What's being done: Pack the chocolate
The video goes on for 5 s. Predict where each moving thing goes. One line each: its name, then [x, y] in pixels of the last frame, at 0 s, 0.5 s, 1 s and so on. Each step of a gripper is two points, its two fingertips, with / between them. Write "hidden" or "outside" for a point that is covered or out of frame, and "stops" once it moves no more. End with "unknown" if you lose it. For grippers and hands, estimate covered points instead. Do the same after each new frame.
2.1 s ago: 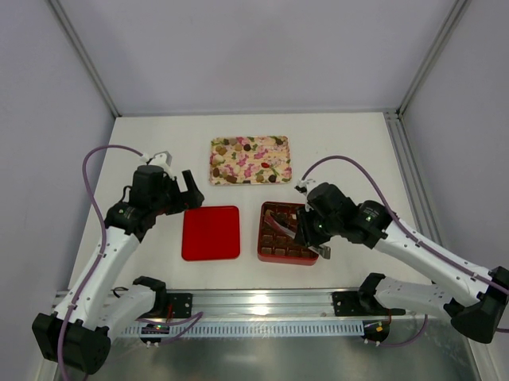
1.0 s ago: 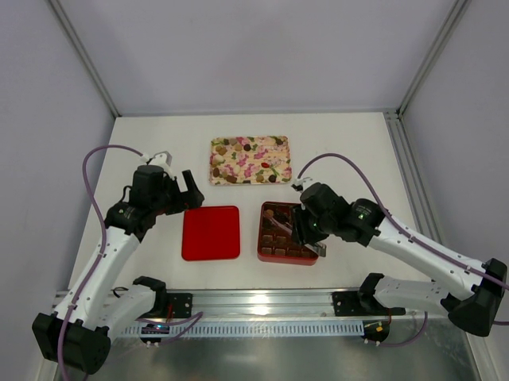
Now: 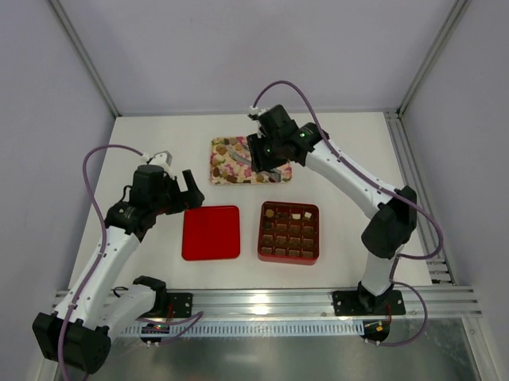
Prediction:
metal tongs: [254, 164] [244, 165] [235, 165] [229, 165] [227, 167] [228, 168] [230, 167] [240, 163] [267, 177] [303, 222] [312, 237]
dark chocolate: [220, 146] [220, 146] [220, 146] [220, 146] hidden hidden [220, 146] [226, 143] [244, 156] [279, 200] [287, 215]
robot's right gripper: [253, 169]/[265, 166] [243, 166]/[254, 162] [233, 172]/[243, 170] [226, 171]/[236, 170] [225, 174]/[233, 172] [226, 177]/[234, 175] [227, 177]/[233, 176] [234, 162]/[240, 160] [274, 183]/[280, 182] [310, 232]/[317, 231] [308, 243]/[314, 242]

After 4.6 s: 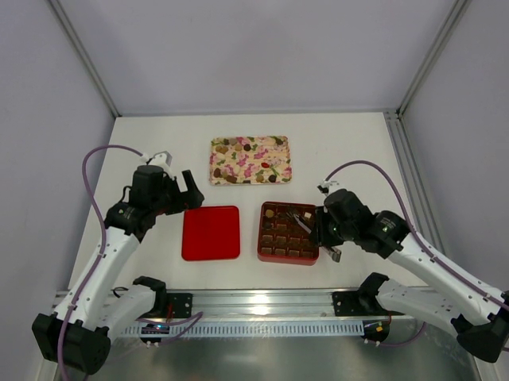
metal tongs: [313, 235] [312, 238] [310, 241] [295, 209] [282, 179] [278, 170] [278, 171] [278, 173] [279, 171] [281, 168] [286, 170]
robot's right gripper: [311, 238]/[317, 237] [307, 244]/[313, 243] [305, 246]/[315, 244] [294, 220]/[305, 218] [269, 159]/[280, 158] [273, 166]/[283, 165] [277, 175]/[287, 173] [277, 177]/[285, 175] [278, 177]/[285, 175] [279, 174]/[286, 173] [281, 169]/[288, 168]

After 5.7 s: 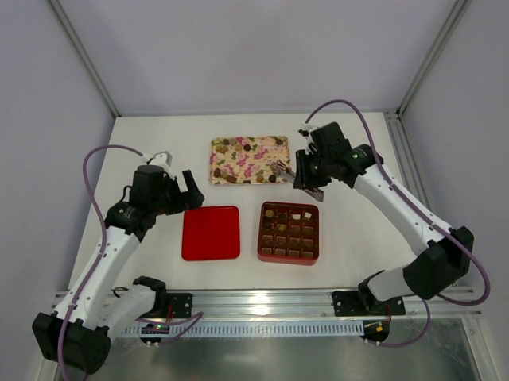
metal tongs: [297, 180] [313, 209] [324, 233] [325, 233] [306, 200] [273, 172] [250, 174] [248, 176] [247, 179] stops
red chocolate: [276, 166] [289, 193] [296, 218] [296, 227] stops
robot's right gripper: [296, 186]/[303, 184] [318, 221]/[326, 220] [324, 241]/[332, 240] [322, 243]/[332, 241] [307, 207]/[318, 206] [274, 167]/[285, 165] [248, 182]/[258, 178] [247, 182]/[256, 178] stops

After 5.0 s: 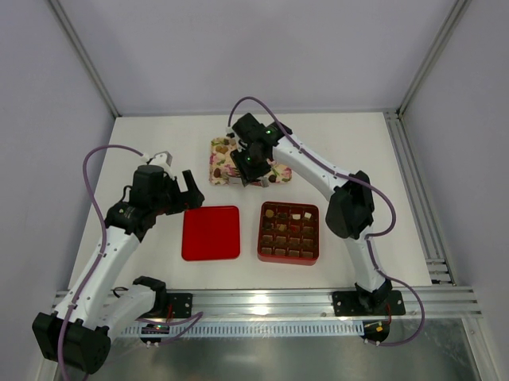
metal tongs: [247, 180] [249, 180] [251, 179] [257, 174] [273, 178] [315, 209] [336, 238] [334, 242] [333, 243] [332, 233] [331, 209]
brown oval chocolate: [231, 179] [233, 177] [235, 175] [241, 170] [254, 170] [293, 192] [314, 218] [311, 223] [309, 225] stops
robot's right gripper: [245, 185]/[254, 180] [246, 186]/[254, 182] [249, 185]/[255, 182] [254, 179]/[261, 176] [271, 179]/[278, 176] [318, 217]/[326, 215] [335, 243]/[343, 242] [330, 247]/[338, 246] [328, 247]/[339, 246] [327, 241]/[339, 240] [329, 211]/[341, 210]

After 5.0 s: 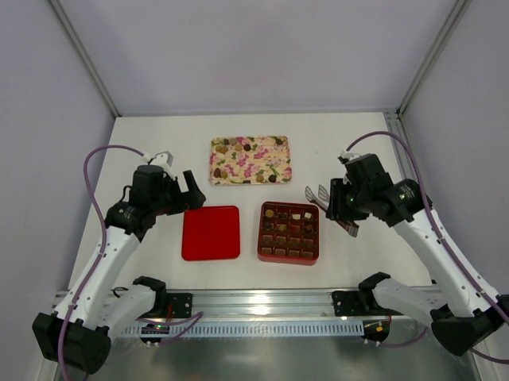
metal tongs: [331, 210] [338, 167] [343, 160] [344, 165] stops
red square lid: [211, 233] [211, 233] [211, 233] [211, 233] [211, 233] [211, 233] [211, 232] [212, 229] [213, 219] [213, 216] [214, 213]
robot's left gripper: [178, 203]/[204, 197] [179, 203]/[205, 197] [179, 203]/[205, 197] [179, 203]/[205, 198] [176, 208]/[203, 202] [174, 220]/[190, 217] [174, 228]/[185, 226] [183, 225]/[184, 225] [184, 215]/[184, 215] [184, 212]/[185, 211] [186, 209]/[186, 209]
robot's right gripper: [328, 214]/[341, 214] [336, 164]/[347, 166] [337, 163]/[347, 167] [333, 170]/[350, 176] [338, 168]/[360, 176] [299, 173]/[322, 176] [271, 184]/[293, 182] [254, 188]/[275, 184] [237, 190]/[257, 184] [233, 200]/[250, 194] [225, 201]/[240, 195]

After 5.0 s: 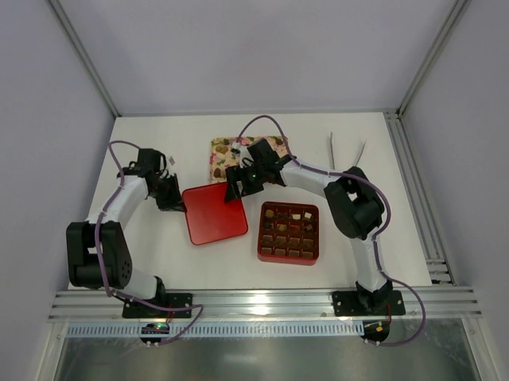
red square lid: [215, 214] [214, 206] [217, 199] [227, 188] [249, 165] [251, 167] [254, 170] [254, 169] [256, 168] [271, 180] [288, 187]
robot's left gripper: [186, 209]/[186, 209] [186, 206]/[186, 206] [187, 198]/[190, 197] [170, 180]/[191, 176] [225, 196]/[249, 215] [241, 190]/[262, 212] [248, 182]/[263, 199] [261, 185]/[262, 186] [263, 183]/[265, 184] [275, 191]/[276, 193] [278, 183]/[279, 183]
robot's right gripper: [225, 201]/[241, 196] [225, 202]/[232, 202] [224, 190]/[226, 190] [239, 174]/[240, 174] [261, 159]/[262, 161] [264, 159]/[266, 160] [267, 162]/[269, 164] [270, 163]/[271, 165] [271, 148]/[286, 161] [315, 131]/[332, 144] [325, 165]/[346, 175]

